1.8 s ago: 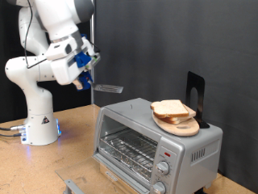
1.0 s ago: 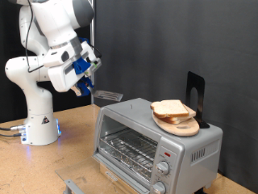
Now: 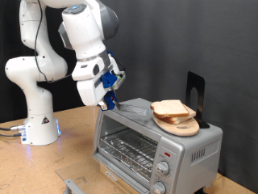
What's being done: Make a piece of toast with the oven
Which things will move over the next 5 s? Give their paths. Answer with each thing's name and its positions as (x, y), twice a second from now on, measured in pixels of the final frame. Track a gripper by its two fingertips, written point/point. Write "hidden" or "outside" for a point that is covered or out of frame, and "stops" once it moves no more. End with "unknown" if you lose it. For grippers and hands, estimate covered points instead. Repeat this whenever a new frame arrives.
slice of white bread: (170, 109) (170, 109) (171, 105) (171, 107) (175, 108) (180, 109) (182, 109) (183, 110) (183, 111) (181, 104) (174, 95)
metal spatula with blue grip block: (114, 102) (120, 103) (124, 96) (123, 97) (127, 99) (132, 99) (140, 99) (144, 102) (149, 105) (153, 100) (149, 92)
gripper: (106, 107)/(112, 99) (112, 108)/(117, 100) (116, 101)/(121, 93) (115, 102)/(121, 94) (120, 104)/(125, 96) (125, 103)/(130, 96) (133, 104)/(138, 96) (139, 108)/(144, 100) (144, 110)/(148, 102) (153, 107)/(155, 100) (146, 96)/(148, 89)

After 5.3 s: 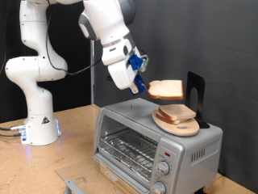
slice of white bread: (166, 90) (158, 90) (132, 96) (109, 90) (98, 107) (89, 127) (83, 150) (92, 156) (112, 151) (129, 149) (137, 149)
metal spatula with blue grip block: (140, 86) (133, 87) (107, 93) (84, 89) (73, 103) (65, 120) (60, 141) (68, 147) (88, 141) (100, 138) (99, 138)
gripper: (136, 91)/(139, 84) (129, 92)/(131, 85) (102, 98)/(106, 91) (79, 94)/(85, 87) (74, 100)/(79, 93) (54, 129)/(62, 122) (50, 155)/(58, 147) (58, 153)/(64, 144) (84, 146)/(87, 138) (102, 141)/(103, 135) (94, 143)/(95, 136)

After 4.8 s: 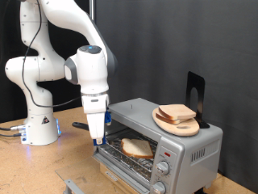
metal spatula with blue grip block: (104, 137) (90, 139) (87, 139) (88, 142) (89, 146) (90, 150) (96, 147) (99, 146) (93, 145) (91, 146) (91, 147)
gripper: (100, 142)/(100, 135) (85, 144)/(86, 137) (81, 143)/(83, 136) (77, 145)/(80, 137) (78, 152)/(83, 144) (83, 156)/(88, 147) (90, 152)/(94, 144) (93, 151)/(96, 142) (87, 149)/(91, 141) (81, 153)/(86, 144) (83, 153)/(88, 144)

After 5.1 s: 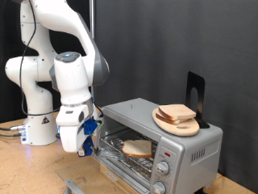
metal spatula with blue grip block: (91, 148) (93, 148) (101, 143) (101, 140) (94, 136) (87, 133) (79, 119) (84, 100) (99, 91) (120, 87) (134, 89)
gripper: (83, 153)/(89, 144) (85, 153)/(90, 145) (94, 149)/(98, 141) (96, 145)/(100, 137) (88, 141)/(91, 133) (84, 139)/(87, 131) (71, 126)/(75, 118) (72, 106)/(76, 99) (93, 96)/(93, 89) (117, 91)/(116, 85) (133, 91)/(131, 86)

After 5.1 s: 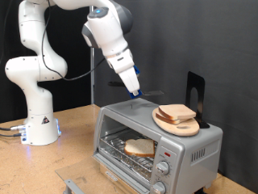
metal spatula with blue grip block: (136, 89) (139, 99) (140, 101) stops
gripper: (135, 93)/(132, 88) (138, 104)/(136, 99) (140, 106)/(136, 96) (141, 105)/(135, 97) (140, 97)/(135, 89) (137, 89)/(132, 81) (117, 84)/(113, 76) (92, 82)/(90, 72) (85, 85)/(82, 70) (75, 90)/(73, 71) (71, 93)/(72, 73)

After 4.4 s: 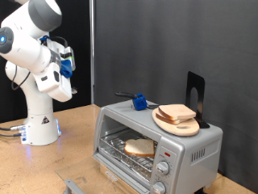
gripper: (75, 90)/(72, 70) (73, 91)/(73, 72) (59, 101)/(65, 79) (55, 107)/(61, 83) (56, 108)/(63, 83) (58, 109)/(63, 84) (58, 104)/(63, 79) (48, 126)/(57, 102) (40, 157)/(51, 133) (44, 174)/(55, 151) (58, 179)/(69, 157)

